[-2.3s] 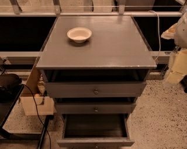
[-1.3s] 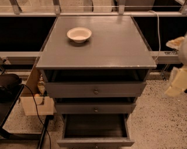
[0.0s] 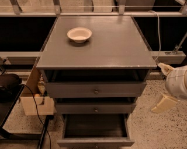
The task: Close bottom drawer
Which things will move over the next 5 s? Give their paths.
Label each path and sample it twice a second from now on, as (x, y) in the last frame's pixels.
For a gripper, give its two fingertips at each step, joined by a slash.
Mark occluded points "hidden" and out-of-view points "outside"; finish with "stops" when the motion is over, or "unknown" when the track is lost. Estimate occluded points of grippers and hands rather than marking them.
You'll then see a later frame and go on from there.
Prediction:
robot gripper: (158, 64)/(150, 110) (159, 76)/(148, 119) (163, 76)/(145, 115) (165, 75)/(145, 113) (165, 78)/(145, 116) (160, 89)/(143, 127) (154, 100)/(139, 139) (147, 108)/(136, 144) (145, 108)/(136, 143) (143, 108)/(141, 137) (142, 109)/(143, 136)

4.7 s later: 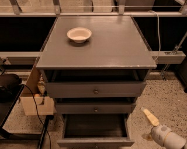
robot gripper: (142, 108)/(142, 136) (142, 109)/(143, 137) (143, 119)/(143, 147) (140, 131)/(141, 148) (135, 138)/(137, 148) (130, 142)/(132, 148) (124, 146)/(128, 148) outside outside outside outside

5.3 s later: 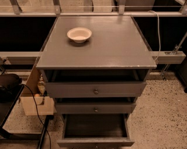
grey wooden drawer with knob: (96, 130) (96, 130) (96, 130) (96, 130) (96, 129) (96, 127) (96, 126) (96, 125) (96, 124) (96, 123) (96, 121)
robot gripper: outside (110, 148)/(111, 148) (108, 147)/(109, 148) (107, 146)/(108, 148) (107, 144)/(107, 147) (106, 142)/(106, 144) (105, 140)/(105, 142) (105, 138)/(104, 140) (104, 136)/(104, 138) (105, 134)/(104, 136) (105, 131)/(104, 133)

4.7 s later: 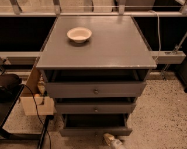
grey wooden drawer with knob: (96, 122) (96, 120) (96, 118) (96, 116) (96, 115) stops
robot gripper: (105, 134)/(104, 136) (105, 131)/(104, 132) (104, 127)/(103, 129) (102, 125)/(102, 126) (101, 124)/(101, 125) (101, 123)/(100, 125) (102, 125)/(101, 127) (102, 129)/(102, 130) (103, 132)/(102, 134) (103, 134)/(103, 136) (103, 135)/(103, 136)

